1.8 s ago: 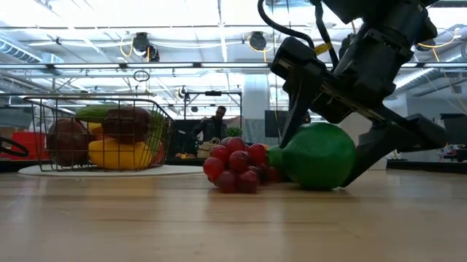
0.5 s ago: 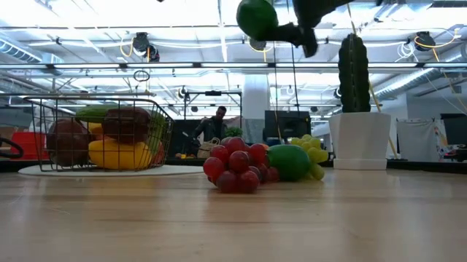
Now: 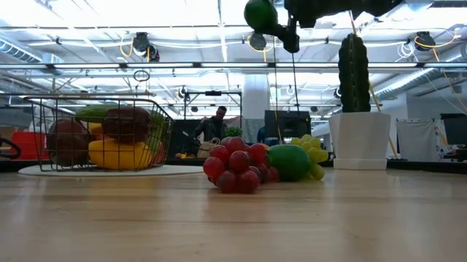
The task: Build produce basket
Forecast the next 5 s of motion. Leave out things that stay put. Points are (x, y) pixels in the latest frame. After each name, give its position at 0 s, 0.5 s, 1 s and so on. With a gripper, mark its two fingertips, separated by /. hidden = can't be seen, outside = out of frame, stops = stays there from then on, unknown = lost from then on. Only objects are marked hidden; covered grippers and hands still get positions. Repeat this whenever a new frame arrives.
large green avocado: (260, 15) (260, 15) (259, 12) (258, 17) (258, 15) (250, 4) hidden hidden hidden hidden hidden
robot's left gripper: outside outside (239, 12)/(260, 1) (252, 20)/(272, 8) (252, 23)/(271, 12) (250, 14)/(266, 4) outside outside outside outside outside
robot's right gripper: (257, 3)/(257, 30) (258, 5)/(257, 30) (257, 1)/(255, 26) (256, 6)/(255, 31) (254, 3)/(253, 29) outside/(253, 27) outside/(258, 7) outside outside outside outside

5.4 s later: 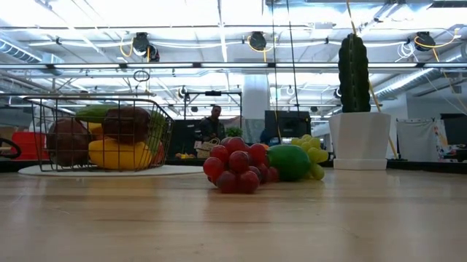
large green avocado: hidden hidden hidden hidden (123, 40) (105, 68) hidden hidden hidden hidden hidden
robot's left gripper: outside outside outside outside (132, 29)/(148, 22) (96, 74)/(117, 76) (83, 96)/(105, 103) (103, 79)/(126, 79) (131, 54)/(153, 42) (156, 36)/(180, 12) (160, 11)/outside
robot's right gripper: outside outside outside outside outside/(317, 9) outside/(317, 14) outside/(309, 10) outside/(285, 14) outside/(273, 29) (283, 68)/(285, 96) (288, 129)/(279, 136)

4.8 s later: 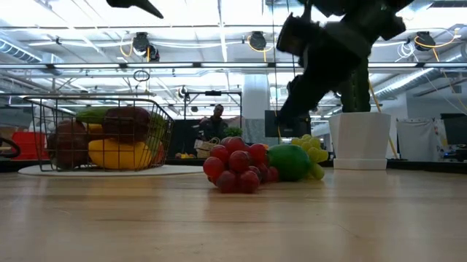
green lime: (287, 162) (287, 162) (287, 159) (279, 87) hidden hidden hidden hidden hidden hidden hidden
green grape bunch: (304, 157) (309, 158) (315, 158) stops
robot's left gripper: (163, 19)/outside (157, 3)/outside (168, 7)/outside (169, 9)/outside outside outside outside outside outside stops
robot's right gripper: (286, 106)/(279, 120) (292, 156)/(281, 158) (290, 158)/(283, 160) (277, 85)/(276, 101) outside/(266, 9) outside outside outside outside outside outside

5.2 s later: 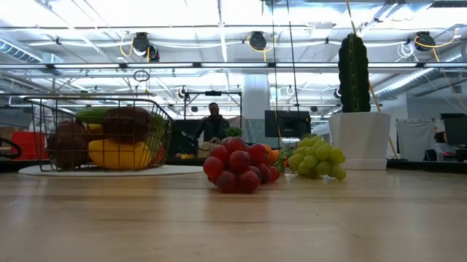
green lime: hidden hidden hidden hidden hidden (219, 6) (202, 11) (168, 42) (145, 87) (149, 97) (149, 102)
robot's right gripper: outside outside outside outside outside outside/(228, 21) outside/(212, 22) (170, 30)/(180, 52) (144, 76)/(157, 98) (147, 81)/(164, 105) (172, 48)/(190, 73)

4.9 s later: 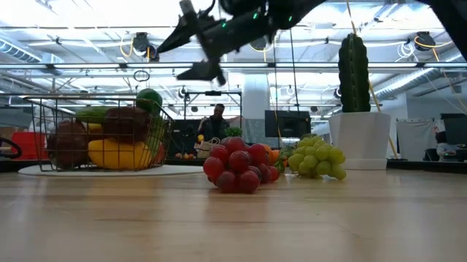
robot's left gripper: outside (125, 2)/outside (143, 4)/outside (148, 2)/outside (162, 1)/outside (165, 4)/outside outside outside outside outside outside
robot's right gripper: (162, 52)/(180, 78) (213, 51)/(232, 70) (238, 87)/(251, 98) (243, 105)/(252, 116) (248, 142)/(257, 147) (248, 144)/(256, 147) (249, 151)/(257, 154) (254, 164)/(264, 165) (267, 174)/(269, 174) (261, 144)/(261, 144) (274, 132)/(278, 134)

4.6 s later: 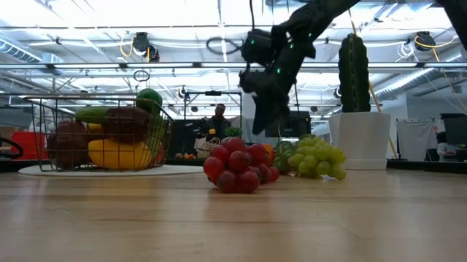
orange tangerine cluster with leaves: (270, 156) (270, 156) (270, 156) (270, 157) (272, 159) (272, 149) (273, 135) (251, 87) (230, 38) (234, 32) (239, 27)
robot's left gripper: outside outside outside outside outside outside outside outside (206, 16)/outside outside (186, 5)/outside
robot's right gripper: (259, 135)/(259, 135) (280, 136)/(288, 139) (279, 150)/(293, 155) (276, 157)/(287, 161) (277, 169)/(284, 171) (278, 170)/(278, 170) (259, 135)/(259, 135) (242, 72)/(242, 72) (228, 33)/(228, 33) (233, 10)/(233, 10) (235, 6)/(235, 6)

